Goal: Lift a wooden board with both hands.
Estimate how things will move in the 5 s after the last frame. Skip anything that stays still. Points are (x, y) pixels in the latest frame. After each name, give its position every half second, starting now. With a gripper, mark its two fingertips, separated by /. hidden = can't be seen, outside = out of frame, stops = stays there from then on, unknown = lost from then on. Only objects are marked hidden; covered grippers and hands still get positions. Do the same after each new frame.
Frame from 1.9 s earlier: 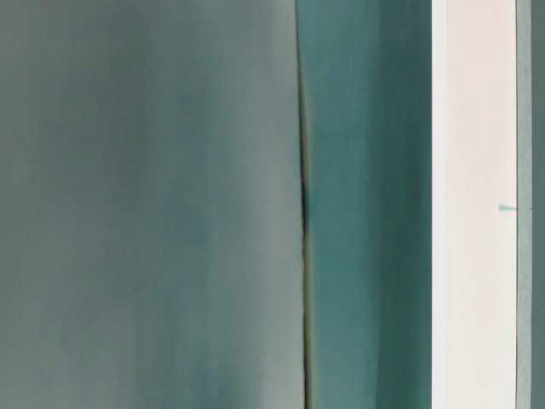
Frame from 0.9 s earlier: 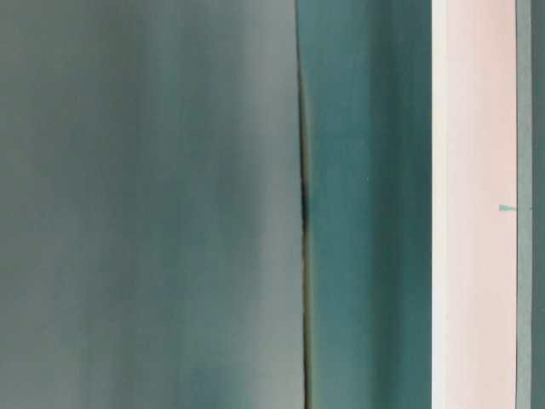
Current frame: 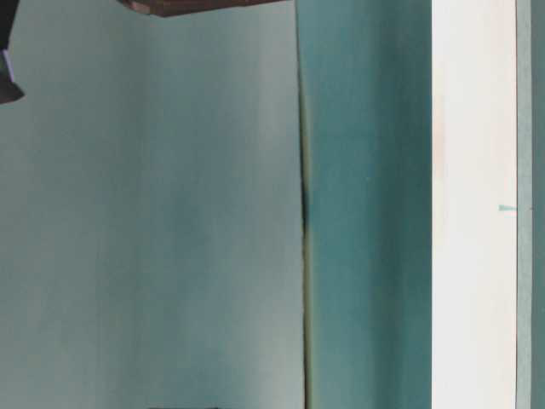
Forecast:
white wooden board: (474, 206) (474, 206) (474, 206) (474, 206) (474, 206) (458, 206) (371, 207) (280, 207) hidden hidden hidden
right gripper: (290, 0)/(294, 0) (328, 0)/(335, 0) (391, 8)/(408, 0) (436, 5)/(456, 0) (474, 4)/(496, 0) (465, 6)/(481, 0) (384, 6)/(399, 0) (295, 6)/(309, 0) outside outside outside

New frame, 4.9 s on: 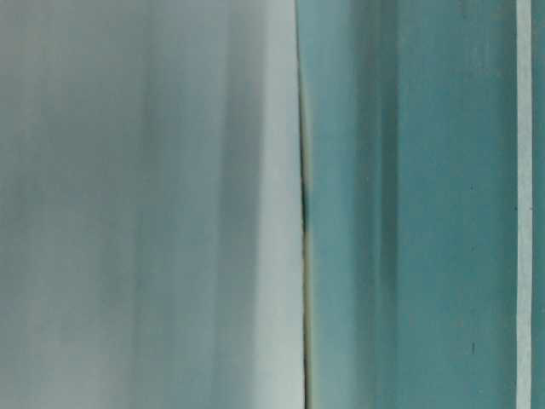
white wooden board: hidden hidden (9, 208) (103, 208) (243, 208) (357, 207) (426, 209) (459, 208) (467, 206) stops
right gripper: outside outside outside (162, 10)/(171, 2) (237, 15)/(246, 6) (356, 20)/(365, 11) (430, 20)/(441, 11) (466, 16)/(478, 7) (474, 12)/(488, 2) (479, 11)/(493, 2) (479, 11)/(493, 2)
left gripper: outside outside outside outside outside (369, 406)/(382, 407) (436, 407)/(449, 407) (466, 407)/(479, 407) (472, 407)/(486, 407) stops

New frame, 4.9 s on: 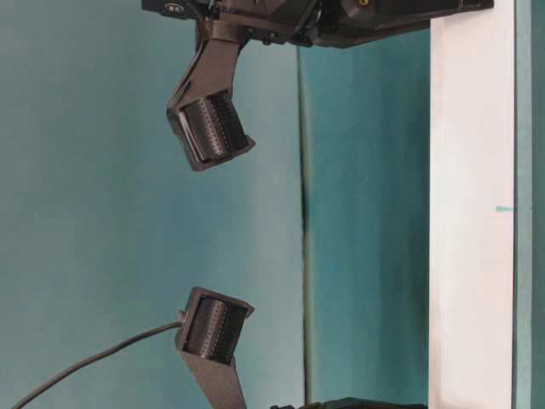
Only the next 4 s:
right gripper: (479, 11)/(493, 2) (479, 13)/(495, 3) (477, 15)/(496, 3) (447, 17)/(484, 0) (345, 29)/(386, 8) (215, 36)/(228, 13) (134, 18)/(135, 2) (83, 3)/(83, 0) outside
left gripper: (475, 407)/(490, 407) (475, 407)/(490, 407) (475, 407)/(493, 407) (451, 405)/(477, 407) (364, 402)/(388, 407) (230, 402)/(240, 407) (160, 407)/(166, 407) outside outside

